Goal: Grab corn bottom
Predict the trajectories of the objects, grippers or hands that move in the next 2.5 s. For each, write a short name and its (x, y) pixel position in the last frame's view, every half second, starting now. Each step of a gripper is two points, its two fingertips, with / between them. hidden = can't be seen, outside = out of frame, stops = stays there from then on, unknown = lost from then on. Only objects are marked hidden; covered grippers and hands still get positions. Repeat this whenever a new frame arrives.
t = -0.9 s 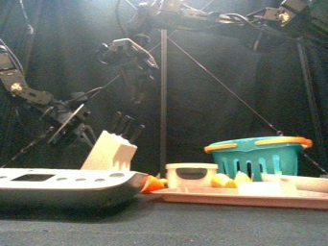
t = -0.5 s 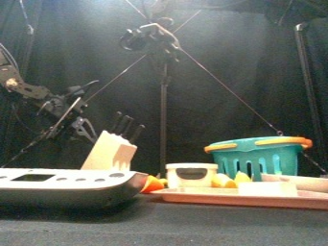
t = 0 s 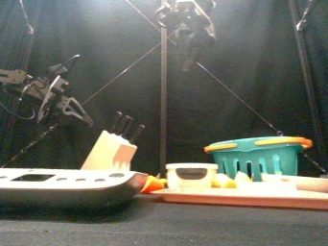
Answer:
left gripper: (91, 126)/(93, 123) (87, 122)/(90, 119) (84, 118)/(87, 114) (81, 121)/(85, 117) stops
right gripper: (185, 70)/(188, 70) (209, 104)/(210, 103) (233, 138)/(231, 136) (232, 165)/(229, 163) (231, 176)/(228, 174) (230, 183)/(227, 181)

